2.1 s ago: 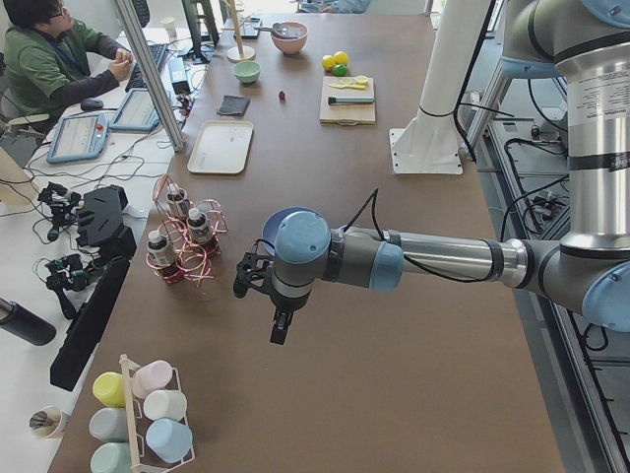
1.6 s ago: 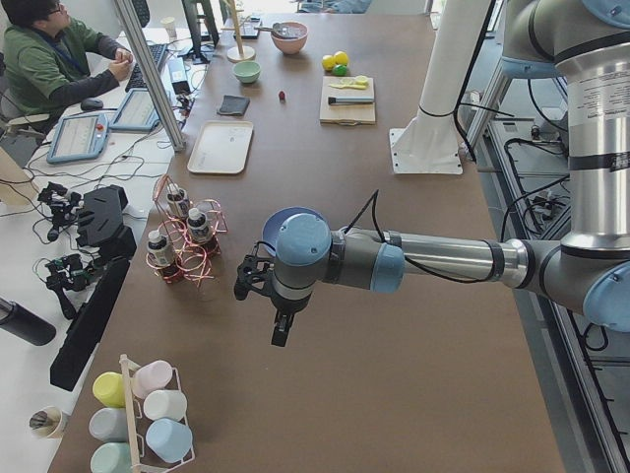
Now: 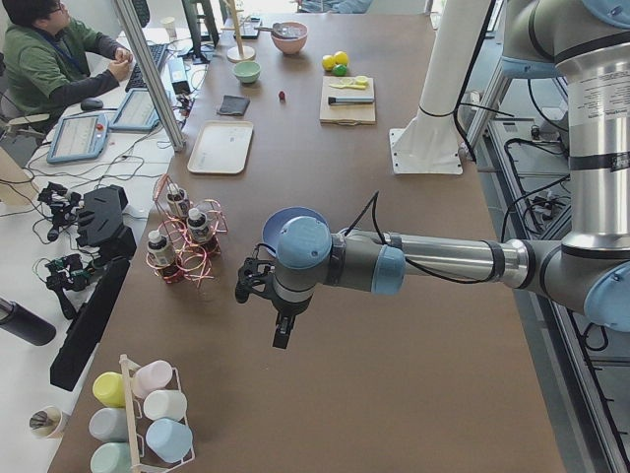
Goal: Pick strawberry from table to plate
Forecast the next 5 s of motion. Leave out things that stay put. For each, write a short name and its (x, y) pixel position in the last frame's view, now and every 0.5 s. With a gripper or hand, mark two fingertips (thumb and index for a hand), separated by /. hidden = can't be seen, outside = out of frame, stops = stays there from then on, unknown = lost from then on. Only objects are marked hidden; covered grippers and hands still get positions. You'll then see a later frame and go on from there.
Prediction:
hand on the right: (119, 57)/(126, 62) (120, 58)/(126, 62) (118, 54)/(124, 58) (110, 39)/(116, 45) (103, 25)/(108, 32) (111, 32)/(116, 39) (123, 45)/(127, 52) (123, 51)/(129, 58) (120, 56)/(127, 61) stops
robot's left gripper: (280, 340)/(289, 304) (280, 340)/(289, 304) (280, 341)/(289, 304) (280, 341)/(289, 304) (280, 340)/(289, 304) (265, 325)/(278, 291) (250, 297)/(264, 265) (254, 283)/(267, 253) (267, 269)/(277, 241) (277, 267)/(284, 242) (276, 273)/(283, 250)
robot's right gripper: (308, 3)/outside (308, 3)/outside (308, 3)/outside (309, 3)/outside (309, 3)/outside (308, 3)/outside (304, 3)/outside (297, 9)/(299, 4) (294, 21)/(295, 16) (294, 27)/(295, 21) (292, 30)/(293, 24)

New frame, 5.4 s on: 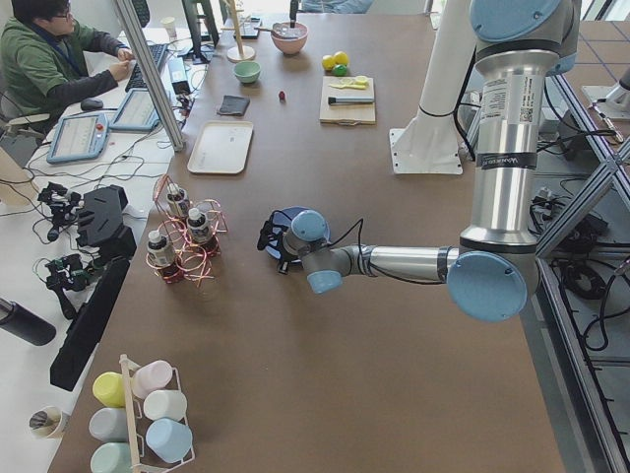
blue plate: (294, 235) (299, 230) (300, 218) (293, 187) (286, 156) (301, 146) (316, 136) (325, 134) (327, 140) stops
robot's left gripper: (278, 269)/(283, 253) (284, 262)/(286, 255) (289, 249)/(289, 247) (276, 210)/(276, 209) (282, 175)/(282, 173) (297, 151)/(297, 150) (318, 150)/(318, 149) (325, 158)/(325, 157) (325, 159)/(325, 158) (324, 159)/(324, 158) (322, 162)/(323, 153)
robot's right gripper: (292, 30)/(293, 24) (292, 30)/(293, 24) (290, 29)/(292, 23) (286, 33)/(288, 27) (281, 50)/(284, 42) (276, 65)/(278, 56) (275, 78)/(277, 69) (278, 85)/(280, 75) (278, 92)/(280, 82) (278, 96)/(280, 85) (279, 97)/(280, 86)

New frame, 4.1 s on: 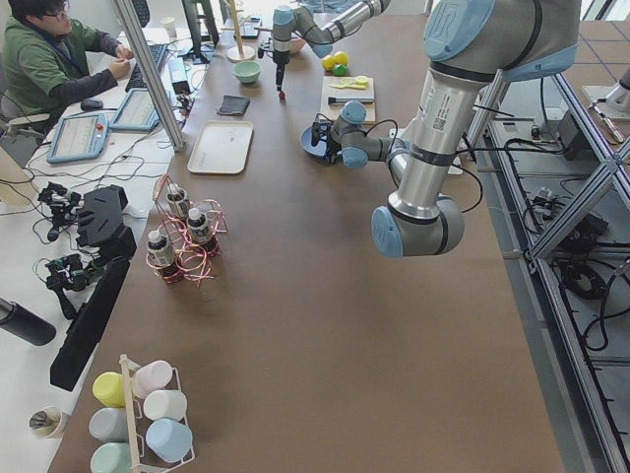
red strawberry: (282, 96) (282, 96) (282, 96) (282, 96) (282, 96) (285, 97) (287, 97) (295, 104) (307, 116) (320, 129) (322, 133)
hand on the left: (126, 59)/(130, 62) (127, 59)/(131, 62) (128, 59)/(132, 62) (113, 63)/(118, 66) (97, 68)/(102, 72) (77, 78)/(81, 82) (57, 87)/(61, 93) (52, 93)/(56, 99) (60, 96)/(64, 100) (69, 99)/(73, 102) (69, 95)/(73, 99)
hand on the right: (122, 54)/(129, 58) (122, 55)/(129, 58) (122, 55)/(129, 58) (105, 54)/(113, 57) (89, 57)/(96, 61) (71, 70)/(77, 74) (53, 83)/(58, 88) (50, 89)/(53, 95) (60, 90)/(63, 96) (71, 92)/(74, 97) (70, 90)/(73, 95)
robot's left gripper: (325, 159)/(325, 158) (324, 159)/(324, 158) (322, 164)/(323, 151) (322, 167)/(323, 147) (321, 163)/(322, 143) (301, 160)/(305, 140) (282, 164)/(291, 146) (275, 186)/(285, 167) (281, 228)/(293, 207) (282, 263)/(296, 240) (270, 285)/(287, 262)
robot's right gripper: (278, 93)/(280, 83) (278, 96)/(280, 86) (279, 97)/(281, 87) (280, 99)/(282, 89) (279, 97)/(280, 93) (274, 90)/(275, 87) (281, 95)/(282, 91) (297, 112)/(298, 108) (314, 127)/(315, 123) (319, 133)/(319, 128) (320, 137)/(319, 132)

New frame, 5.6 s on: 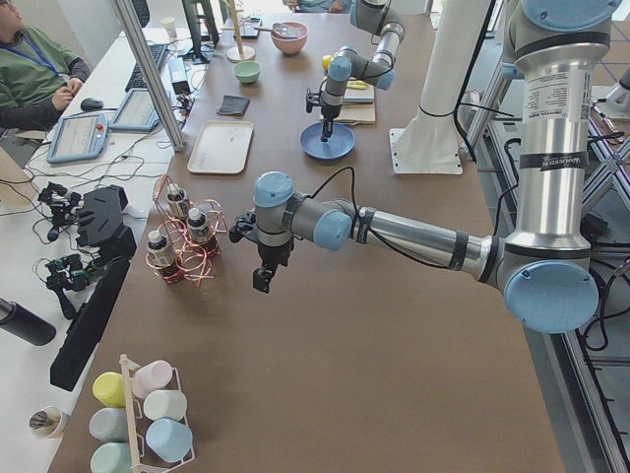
hand on the left: (69, 89)/(74, 95) (79, 81)/(84, 87) (90, 73)/(95, 80) (98, 67)/(103, 74) stops
hand on the right: (70, 87)/(73, 94) (81, 79)/(83, 86) (92, 72)/(93, 79) (101, 66)/(101, 73) stops
robot's left gripper: (265, 291)/(282, 267) (264, 290)/(281, 266) (263, 290)/(281, 266) (259, 306)/(277, 279) (253, 319)/(270, 289) (252, 326)/(267, 294) (252, 329)/(268, 297) (259, 342)/(273, 309) (268, 353)/(280, 319) stops
robot's right gripper: (324, 142)/(323, 137) (325, 145)/(325, 135) (318, 132)/(318, 119) (298, 90)/(297, 79) (291, 46)/(289, 36) (299, 15)/(298, 7) (307, 2)/outside stops

